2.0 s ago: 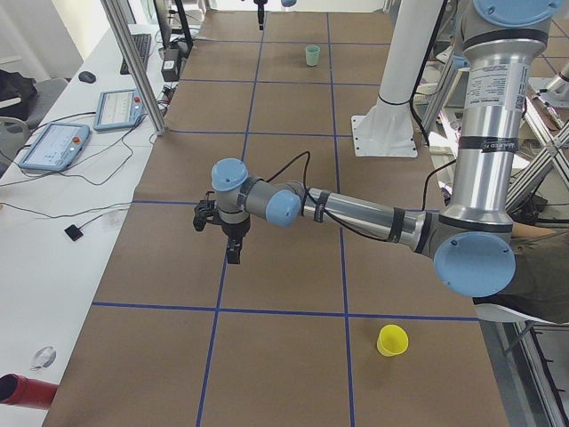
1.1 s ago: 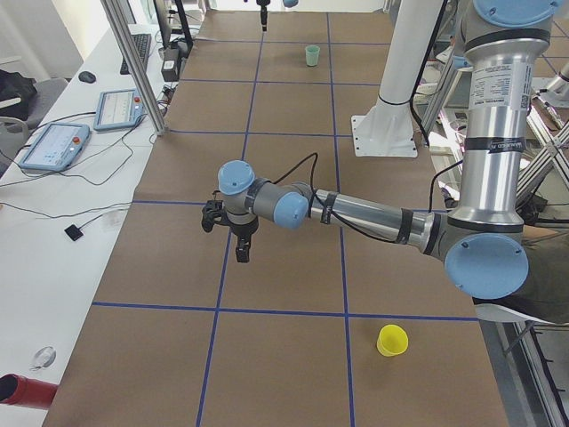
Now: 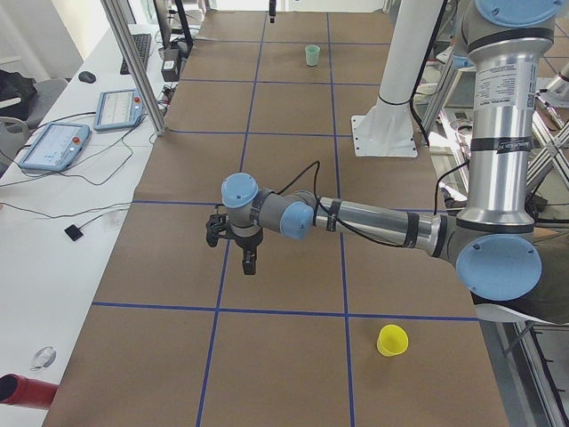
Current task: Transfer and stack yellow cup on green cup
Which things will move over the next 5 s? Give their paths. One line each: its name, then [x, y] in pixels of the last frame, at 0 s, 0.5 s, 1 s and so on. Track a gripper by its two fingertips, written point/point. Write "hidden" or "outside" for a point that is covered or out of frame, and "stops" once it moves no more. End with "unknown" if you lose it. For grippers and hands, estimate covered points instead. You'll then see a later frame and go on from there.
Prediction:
robot's left gripper: [252, 272]/[255, 245] [256, 267]/[252, 241] [266, 274]/[253, 250] [277, 282]/[256, 262] [292, 286]/[268, 271] [315, 288]/[288, 281] [350, 293]/[321, 296] [373, 310]/[345, 320] [389, 318]/[364, 330] [399, 326]/[375, 340] [405, 337]/[380, 350]
robot's right gripper: [272, 26]/[273, 20] [272, 26]/[273, 19] [271, 26]/[272, 20] [271, 29]/[272, 23] [271, 34]/[271, 28] [271, 37]/[269, 31] [272, 41]/[270, 34] stops

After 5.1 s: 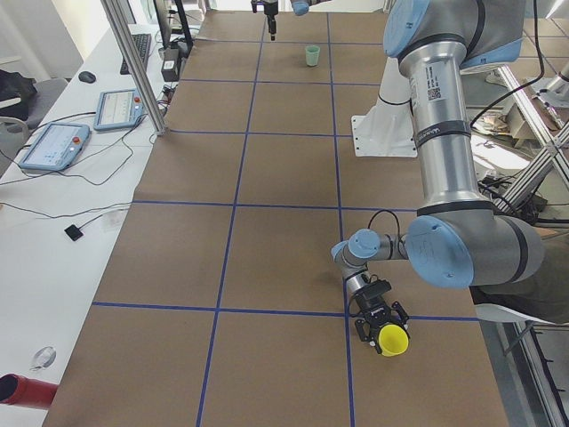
yellow cup: [392, 341] [393, 340] [391, 353] [390, 368] [372, 371] [297, 331] [232, 285] [201, 221] [206, 153] [239, 127] [272, 101]
robot's left gripper: [407, 340]/[382, 353] [410, 343]/[383, 356] [409, 349]/[389, 358] [422, 376]/[399, 385] [392, 396]/[366, 397] [310, 366]/[287, 360] [231, 302]/[219, 289] [195, 216]/[195, 203] [209, 151]/[214, 138] [245, 115]/[253, 105] [265, 107]/[275, 100]
robot's right gripper: [272, 43]/[270, 36] [272, 43]/[270, 36] [272, 43]/[270, 36] [272, 43]/[270, 36] [270, 42]/[268, 35] [270, 42]/[267, 36] [267, 43]/[264, 36] [252, 45]/[250, 39] [243, 48]/[243, 42] [243, 55]/[244, 50] [251, 70]/[252, 64]

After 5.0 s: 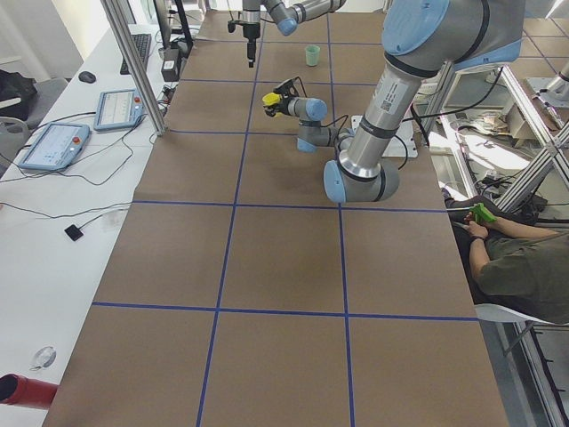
yellow cup: [272, 101] [284, 98] [291, 95] [293, 93] [294, 91] [294, 90] [295, 89] [295, 87] [296, 86] [297, 78] [297, 58]
robot's left gripper: [265, 107]/[275, 100] [277, 104]/[288, 97] [287, 102]/[298, 95] [289, 97]/[299, 90] [289, 94]/[300, 86] [289, 94]/[300, 86] [289, 94]/[300, 86] [290, 94]/[301, 87] [290, 92]/[305, 82] [290, 93]/[305, 82] [274, 97]/[288, 86]
robot's right gripper: [251, 70]/[252, 64] [266, 81]/[265, 77] [278, 84]/[276, 82] [286, 87]/[284, 85] [291, 89]/[289, 87] [296, 89]/[294, 88] [297, 90]/[296, 89] [297, 90]/[297, 89] [299, 86]/[299, 86] [295, 76]/[295, 76] [291, 55]/[291, 55]

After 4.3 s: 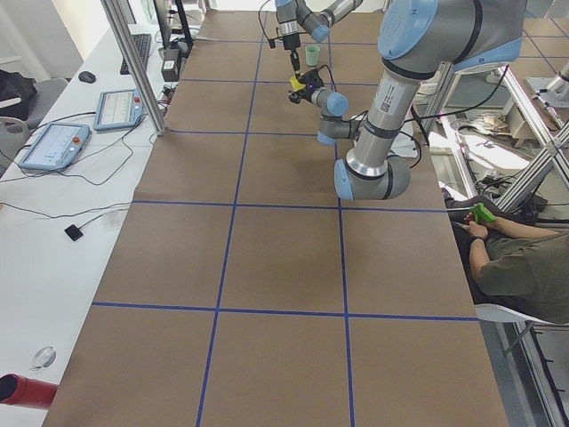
yellow cup: [297, 85] [297, 65] [297, 45] [301, 41] [305, 41] [310, 40] [311, 41] [312, 42] [312, 45] [312, 48] [312, 52]
robot's left gripper: [290, 92]/[306, 81] [283, 94]/[298, 83] [252, 114]/[264, 103] [217, 138]/[226, 124] [212, 142]/[221, 127] [212, 143]/[221, 129] [213, 144]/[222, 129] [214, 143]/[222, 128] [213, 144]/[221, 129] [199, 157]/[207, 142] [177, 190]/[185, 174]
robot's right gripper: [298, 81]/[298, 81] [290, 64]/[290, 64] [296, 42]/[296, 41] [306, 32]/[306, 32] [310, 35]/[310, 35] [311, 36]/[311, 36] [312, 37]/[312, 36] [312, 37]/[312, 37] [311, 39]/[312, 36] [299, 42]/[303, 36] [271, 42]/[276, 36]

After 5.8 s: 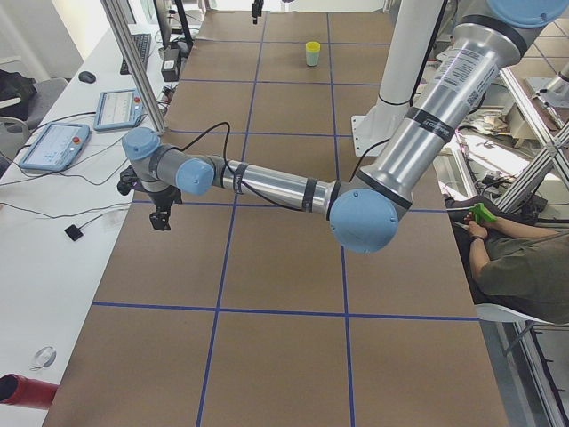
robot's left gripper: [169, 229]/[180, 205] [172, 260]/[183, 234] [193, 281]/[201, 253] [201, 283]/[209, 255] [202, 278]/[210, 249] [202, 273]/[210, 245] [202, 271]/[210, 243] [201, 269]/[209, 241] [200, 267]/[209, 240] [204, 267]/[212, 239] [206, 268]/[214, 240]

